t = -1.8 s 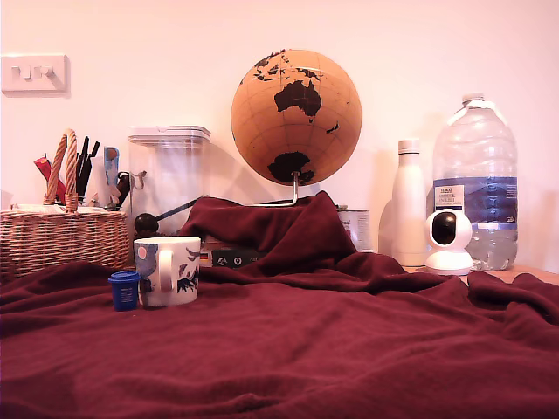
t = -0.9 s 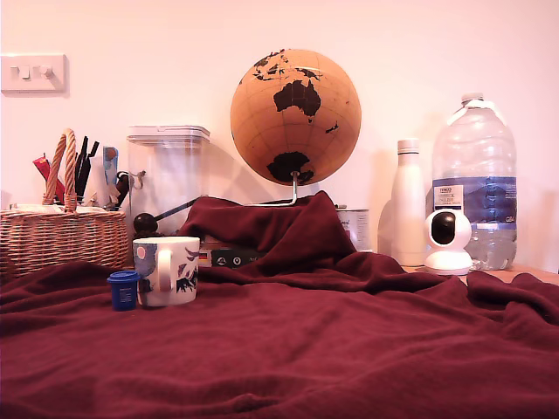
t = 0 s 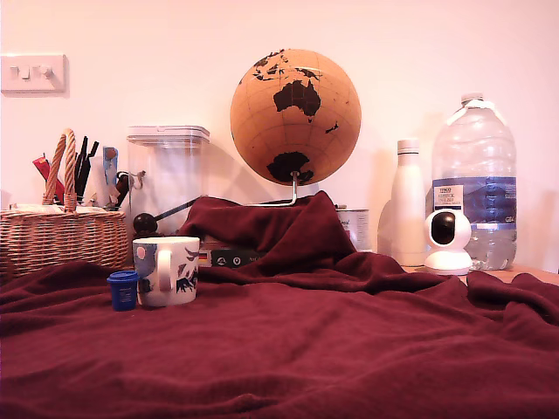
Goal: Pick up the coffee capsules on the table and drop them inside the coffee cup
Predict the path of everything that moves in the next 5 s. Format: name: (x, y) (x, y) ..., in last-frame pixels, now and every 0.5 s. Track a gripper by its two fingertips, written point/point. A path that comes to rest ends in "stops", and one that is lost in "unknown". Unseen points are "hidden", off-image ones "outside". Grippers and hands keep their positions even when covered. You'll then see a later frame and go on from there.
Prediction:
gripper: outside outside outside/(23, 186) (9, 216)/(52, 208) (23, 263)/(64, 257) (38, 280)/(78, 273) (41, 281)/(81, 274) (72, 285)/(109, 280) (90, 284)/(125, 280) (102, 291)/(137, 288) (106, 300)/(140, 297)

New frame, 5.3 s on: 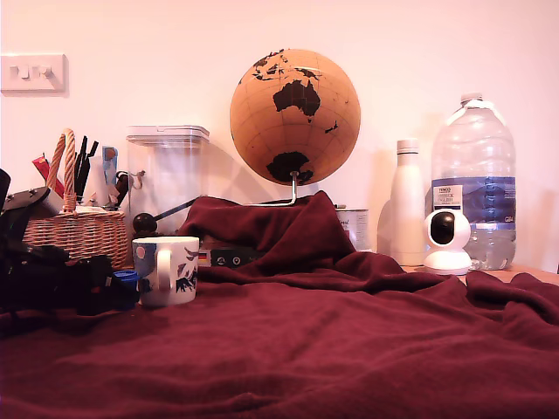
blue coffee capsule: (124, 291) (122, 289) (111, 282) (106, 239) (106, 198) (147, 172) (159, 163) (163, 183) (166, 206) (165, 230) hidden
gripper: (109, 300)/(138, 299) (117, 300)/(130, 299) (106, 294)/(118, 293) (102, 245)/(113, 243) (101, 208)/(112, 207) (145, 179)/(156, 176) (151, 155)/(163, 153) (156, 198)/(168, 195) (162, 232)/(174, 229) (158, 241)/(170, 239) (152, 243)/(174, 239)

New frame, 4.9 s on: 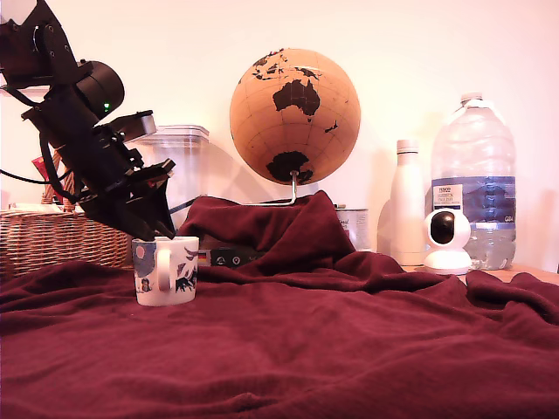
black coffee capsule: hidden hidden hidden hidden hidden hidden (417, 300) (379, 302) (355, 303) stops
gripper: (155, 242)/(172, 239) (146, 245)/(185, 237) (146, 196)/(165, 191) (150, 147)/(150, 147) (122, 138)/(122, 138) (98, 147)/(98, 147) (68, 198)/(69, 198) (117, 187)/(117, 187) (148, 164)/(148, 164) (147, 164)/(150, 162) (148, 148)/(176, 130)

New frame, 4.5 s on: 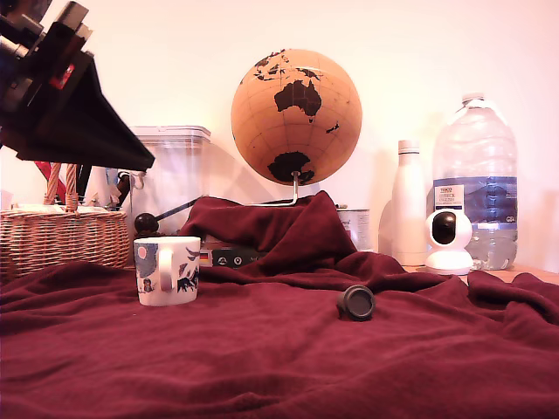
gripper: (147, 164)/(150, 162) (148, 148)/(176, 130) (183, 168)/(213, 150) (204, 191)/(234, 178) (230, 208)/(259, 199) (260, 229)/(291, 222) (291, 236)/(323, 230) (312, 237)/(345, 231) (323, 250)/(357, 245) (333, 261)/(367, 256) (348, 263)/(382, 257)

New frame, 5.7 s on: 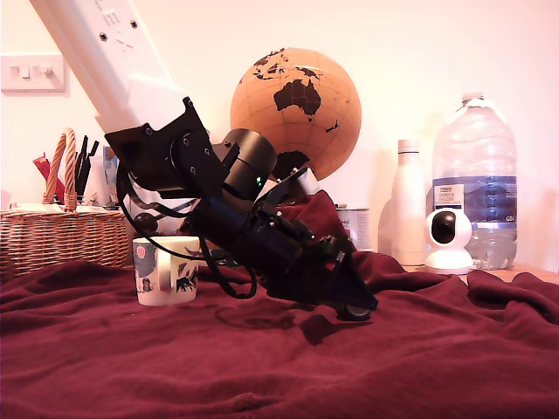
black coffee capsule: (355, 303) (355, 303) (355, 303) (353, 296) (334, 248) (306, 205) (269, 199) (213, 185) (164, 184) (146, 187) (150, 183)
gripper: (346, 310)/(382, 309) (346, 306)/(380, 307) (352, 307)/(372, 307) (350, 310)/(371, 310) (331, 248)/(352, 242) (295, 214)/(316, 206) (268, 217)/(289, 210) (213, 183)/(233, 178) (141, 194)/(162, 190) (133, 196)/(154, 191) (137, 191)/(159, 185)

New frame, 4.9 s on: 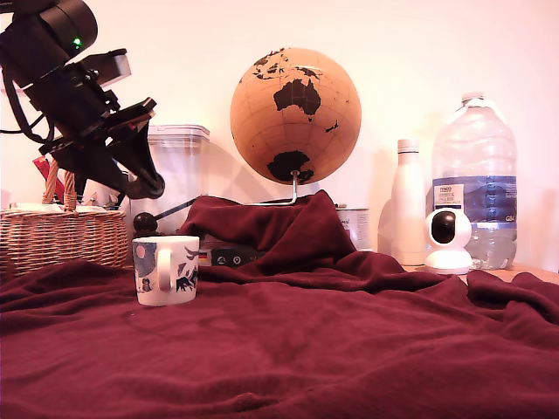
black coffee capsule: (146, 186) (165, 175) (174, 179) (165, 220) (162, 235) hidden hidden hidden hidden hidden hidden
gripper: (134, 194)/(157, 187) (153, 186)/(175, 180) (165, 185)/(187, 179) (153, 235)/(175, 231) (152, 240)/(175, 236) (148, 241)/(180, 235) (143, 244)/(181, 237) (155, 191)/(164, 189) (148, 52)/(148, 52) (117, 47)/(118, 46) (56, 80)/(56, 80)

